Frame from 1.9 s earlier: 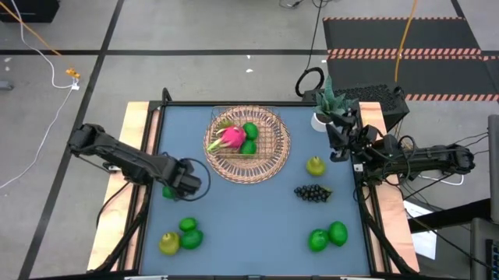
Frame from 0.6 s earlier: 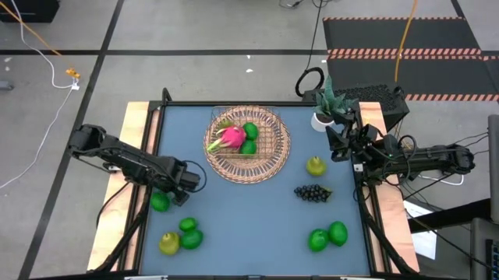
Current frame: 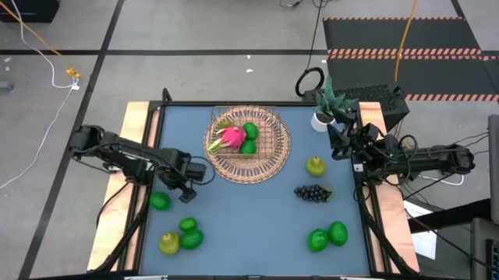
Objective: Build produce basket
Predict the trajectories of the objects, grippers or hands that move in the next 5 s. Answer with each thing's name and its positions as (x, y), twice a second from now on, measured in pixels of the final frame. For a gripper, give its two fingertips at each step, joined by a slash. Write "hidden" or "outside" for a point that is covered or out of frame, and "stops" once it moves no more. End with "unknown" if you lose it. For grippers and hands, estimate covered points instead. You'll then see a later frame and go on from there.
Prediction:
green lime: (160, 201) (166, 192) (171, 189) (168, 188) (169, 188) (180, 175) (208, 152) (243, 126) (260, 120) (265, 128) (266, 131)
robot's left gripper: (172, 187)/(184, 200) (194, 181)/(190, 201) (176, 179)/(179, 198) (168, 178)/(173, 197) (168, 179)/(176, 194) (185, 174)/(194, 184) (206, 125)/(216, 138) (245, 102)/(255, 114) (257, 116)/(265, 128) (257, 118)/(266, 134) (265, 122)/(271, 138)

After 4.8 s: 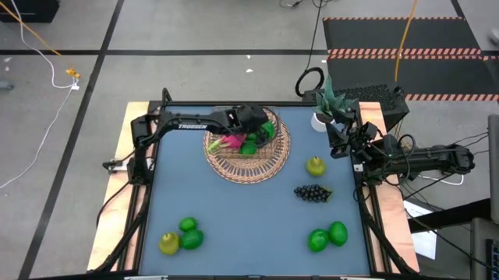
dark grape bunch: (313, 194) (313, 194) (313, 194) (313, 194) (313, 194) (313, 194) (313, 194) (313, 194) (310, 196) (302, 186) (286, 157)
robot's left gripper: (261, 118)/(269, 133) (265, 115)/(270, 133) (290, 153)/(287, 170) (291, 192)/(285, 206) (297, 199)/(292, 213) (310, 204)/(304, 218) (312, 185)/(308, 203) (311, 191)/(310, 197) (310, 198)/(310, 199) (305, 188)/(305, 189) (286, 154)/(286, 155)
robot's right gripper: (327, 122)/(331, 108) (325, 122)/(330, 108) (320, 123)/(324, 109) (319, 123)/(324, 109) (318, 123)/(322, 110) (311, 127)/(316, 114) (306, 135)/(308, 123) (308, 137)/(309, 124) (311, 136)/(312, 123) (315, 135)/(315, 122) (315, 136)/(316, 122)

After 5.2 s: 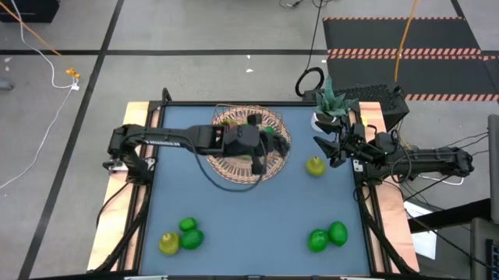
dark grape bunch: (278, 143) (255, 130) (249, 130) stops
yellow-green pear: (315, 166) (315, 166) (315, 166) (315, 166) (315, 166) (315, 166) (315, 166) (315, 167) (316, 167) (316, 167) (307, 149)
robot's left gripper: (277, 141)/(277, 142) (256, 126)/(257, 127) (251, 123)/(253, 128) (270, 116)/(274, 129) (297, 139)/(298, 153) (315, 144)/(316, 159) (317, 151)/(317, 159) (318, 154)/(318, 159) (318, 155)/(318, 161) (318, 158)/(318, 159) (311, 138)/(311, 139)

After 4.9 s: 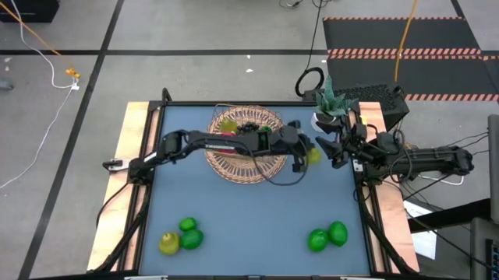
yellow-green pear: (312, 155) (286, 127) (273, 119) (269, 122) stops
robot's left gripper: (315, 144)/(315, 145) (288, 115)/(288, 115) (275, 111)/(275, 112) (263, 105)/(266, 109) (263, 96)/(268, 104) (298, 161)/(299, 172) (320, 198)/(318, 219) (329, 219)/(325, 241) (328, 217)/(328, 240) (322, 227)/(324, 251) (320, 229)/(322, 250)
robot's right gripper: (317, 138)/(317, 123) (319, 142)/(318, 127) (318, 142)/(317, 127) (318, 142)/(317, 127) (318, 142)/(317, 127) (318, 140)/(317, 126) (318, 140)/(317, 126) (316, 140)/(315, 126) (312, 144)/(312, 130) (318, 178)/(311, 160) (318, 188)/(310, 169)

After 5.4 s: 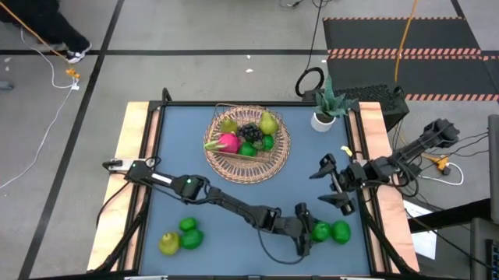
green lime: (320, 231) (303, 200) (286, 169) (269, 138) hidden (264, 149) stops
robot's left gripper: (321, 224)/(322, 242) (297, 189)/(301, 206) (260, 135)/(269, 150) (257, 129)/(269, 144) (261, 140)/(271, 155) (269, 131)/(278, 146) (282, 139)/(289, 157) (312, 199)/(314, 221) (327, 210)/(326, 230) (334, 218)/(332, 240) (308, 198)/(311, 215)

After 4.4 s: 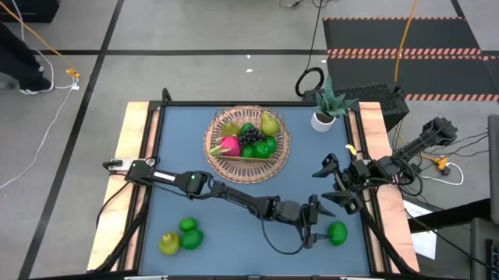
green lime: (337, 233) hidden hidden hidden hidden hidden (327, 234) (330, 236) (334, 239) (334, 249) (335, 258)
robot's left gripper: (336, 217)/(334, 238) (314, 205)/(316, 224) (288, 191)/(291, 202) (265, 195)/(267, 205) (268, 203)/(269, 217) (263, 199)/(266, 220) (263, 193)/(268, 215) (264, 193)/(269, 215) (264, 189)/(271, 210) stops
robot's right gripper: (323, 193)/(314, 175) (316, 190)/(310, 172) (294, 205)/(296, 185) (311, 231)/(311, 214) (343, 237)/(343, 225) (337, 240)/(339, 226) (332, 235)/(331, 221) (334, 239)/(331, 226) (335, 239)/(331, 224) (340, 250)/(332, 232) (340, 268)/(332, 250)

